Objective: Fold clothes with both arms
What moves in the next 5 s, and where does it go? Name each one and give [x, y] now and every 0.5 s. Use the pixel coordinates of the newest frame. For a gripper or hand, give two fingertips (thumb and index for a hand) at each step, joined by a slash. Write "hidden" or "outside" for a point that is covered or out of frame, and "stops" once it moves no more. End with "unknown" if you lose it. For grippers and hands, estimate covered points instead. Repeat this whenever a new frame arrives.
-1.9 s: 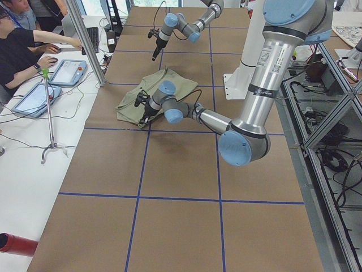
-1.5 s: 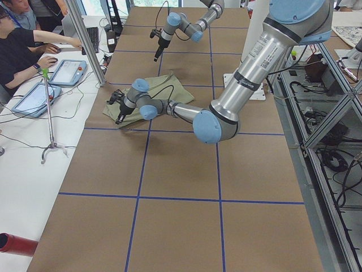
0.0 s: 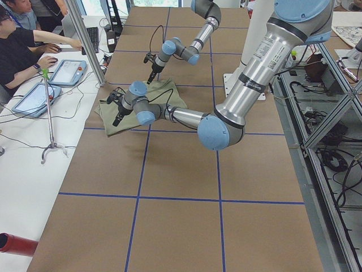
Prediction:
olive green shirt: [141, 106] [141, 106] [143, 104] [150, 98] [157, 92] [162, 88] stops
human hand on the left: [55, 62]/[58, 60] [55, 62]/[58, 60] [58, 61]/[61, 58] [71, 55]/[76, 53] [85, 50]/[90, 49] [94, 48]/[99, 47] [95, 51]/[101, 51] [86, 40]/[91, 38] [75, 28]/[79, 24] [65, 15]/[68, 10] [56, 17]/[60, 13]
robot's left gripper: [115, 125]/[121, 115] [116, 126]/[122, 115] [116, 126]/[122, 115] [118, 126]/[124, 115] [120, 126]/[126, 116] stops
robot's right gripper: [148, 84]/[151, 79] [149, 85]/[151, 80] [149, 83]/[149, 83] [158, 80]/[158, 80] [176, 70]/[176, 70] [179, 66]/[179, 65] [179, 67]/[179, 61] [186, 74]/[183, 65] [190, 77]/[186, 69] [189, 75]/[188, 73] [187, 71]/[187, 71]

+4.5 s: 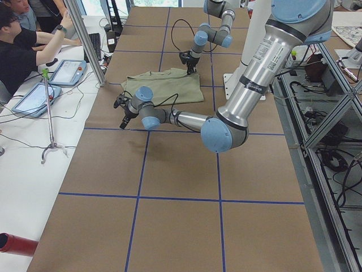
human hand on the left: [64, 15]/[68, 10] [56, 17]/[60, 13] [47, 20]/[52, 15] [40, 23]/[45, 19] [47, 40]/[51, 37] [53, 58]/[56, 55] [55, 62]/[58, 59] stops
robot's left gripper: [121, 127]/[128, 117] [122, 127]/[129, 116] [123, 127]/[129, 117] [123, 127]/[130, 116] [124, 127]/[130, 116] [125, 127]/[131, 116] [125, 128]/[131, 117] [126, 128]/[131, 117] [126, 128]/[132, 117] [127, 121]/[133, 110] [151, 106]/[153, 93]
robot's right gripper: [189, 75]/[188, 73] [187, 71]/[187, 71] [188, 67]/[188, 67] [187, 70]/[186, 65] [168, 75]/[168, 66] [157, 78]/[157, 68] [157, 78]/[156, 68] [156, 77]/[156, 67] [152, 68]/[151, 58] [151, 64]/[151, 55] [163, 60]/[163, 54]

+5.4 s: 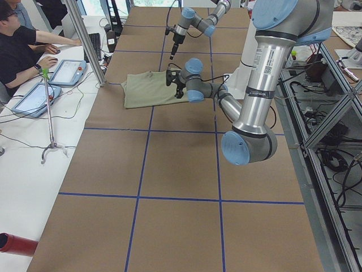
human hand on the right: [77, 45]/[82, 44] [77, 45]/[82, 44] [77, 45]/[82, 44] [77, 45]/[82, 44] [77, 45]/[82, 44] [77, 45]/[82, 44] [77, 45]/[82, 44] [77, 45]/[82, 44] [77, 45]/[82, 44] [80, 45]/[86, 42] [86, 43]/[93, 40]
robot's left gripper: [182, 94]/[181, 81] [200, 97]/[196, 85] [201, 100]/[197, 90] [202, 100]/[198, 91] [201, 98]/[199, 92] [200, 94]/[200, 94] stops
robot's right gripper: [173, 60]/[175, 57] [179, 61]/[182, 60] [180, 61]/[183, 60] [180, 61]/[183, 60] [180, 61]/[183, 60] [181, 63]/[185, 62] [189, 71]/[194, 69] [193, 75]/[198, 73] [190, 74]/[195, 71] stops

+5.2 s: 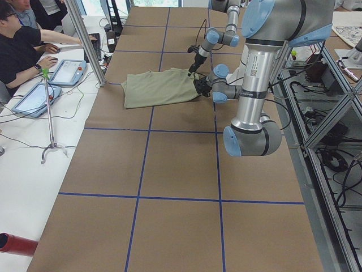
olive green shirt: [161, 88] [161, 88] [161, 88] [161, 88] [164, 86] [166, 87] stops
human hand on the right: [88, 42]/[96, 39] [85, 42]/[92, 39] [58, 39]/[63, 36] [32, 38]/[36, 35] [29, 56]/[34, 57] outside outside outside outside outside outside
robot's left gripper: [200, 93]/[200, 92] [200, 93]/[200, 93] [200, 93]/[200, 92] [200, 91]/[200, 90] [204, 75]/[203, 75] [201, 67]/[201, 67] [181, 76]/[181, 75] [167, 86]/[167, 86] [160, 91]/[160, 90] [156, 92]/[156, 92] [156, 94]/[156, 88]
robot's right gripper: [188, 76]/[193, 73] [188, 77]/[192, 74] [189, 76]/[190, 75] [191, 71]/[191, 70] [200, 61]/[200, 61] [200, 57]/[200, 57] [185, 62]/[185, 62] [172, 69]/[172, 69] [164, 72]/[164, 71] [162, 72]/[162, 71] [158, 73]/[162, 70]

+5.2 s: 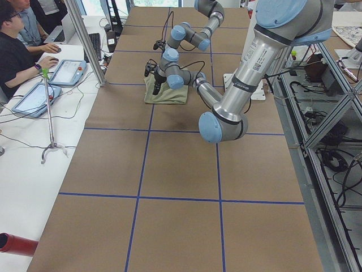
robot's left gripper: [154, 94]/[156, 85] [153, 96]/[155, 85] [153, 96]/[156, 86] [153, 97]/[156, 86] [153, 98]/[156, 87] [154, 99]/[156, 88] [154, 101]/[155, 90] [152, 101]/[152, 92] [151, 100]/[151, 94] [152, 100]/[152, 96] [149, 98]/[149, 98]
robot's right gripper: [159, 74]/[163, 68] [162, 79]/[166, 71] [162, 80]/[165, 74] [160, 75]/[160, 75] [153, 72]/[153, 71] [149, 72]/[150, 71] [147, 70]/[150, 63] [149, 67]/[152, 60] stops

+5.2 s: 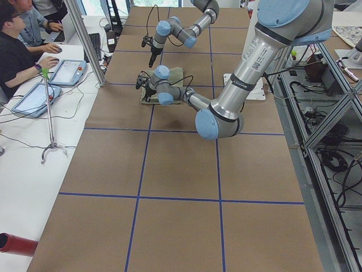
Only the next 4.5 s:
robot's left gripper: [145, 99]/[145, 99] [141, 100]/[142, 99] [144, 103]/[148, 94] [147, 111]/[155, 100] [139, 141]/[151, 131] [158, 183]/[169, 167] [173, 198]/[178, 178] [175, 194]/[180, 173] stops
robot's right gripper: [150, 68]/[154, 60] [151, 68]/[154, 60] [153, 59]/[154, 51] [159, 37]/[158, 30] [170, 20]/[167, 14] [184, 12]/[182, 7] [187, 11]/[186, 7] [187, 10]/[186, 6] [187, 7]/[187, 2] [188, 6]/[188, 2]

